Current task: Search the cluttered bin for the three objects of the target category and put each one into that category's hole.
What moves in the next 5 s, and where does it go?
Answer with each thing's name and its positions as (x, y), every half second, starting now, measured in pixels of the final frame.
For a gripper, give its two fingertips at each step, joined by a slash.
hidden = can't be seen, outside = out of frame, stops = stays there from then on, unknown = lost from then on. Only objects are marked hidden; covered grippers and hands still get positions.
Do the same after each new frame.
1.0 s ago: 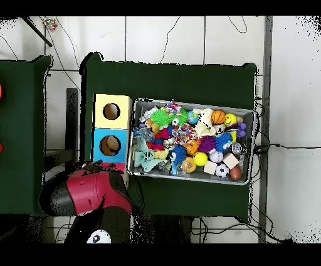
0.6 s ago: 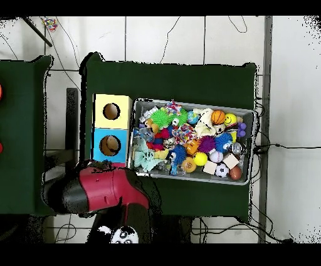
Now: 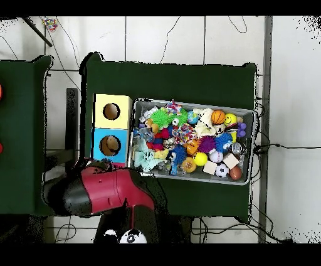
robot gripper: (98, 173)/(115, 174) (98, 178)/(115, 179) (98, 178)/(115, 179) (97, 178)/(116, 179) (97, 184)/(117, 185) (97, 197)/(117, 199) (96, 205)/(117, 207) (99, 210)/(119, 211) (104, 211)/(124, 213) (108, 211)/(128, 214) (108, 209)/(128, 213)

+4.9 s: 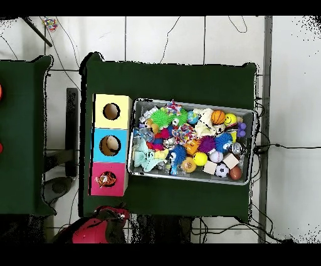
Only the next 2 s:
robot gripper: (108, 210)/(128, 213) (108, 207)/(128, 211) (109, 203)/(128, 206) (103, 199)/(123, 202) (94, 199)/(114, 203)

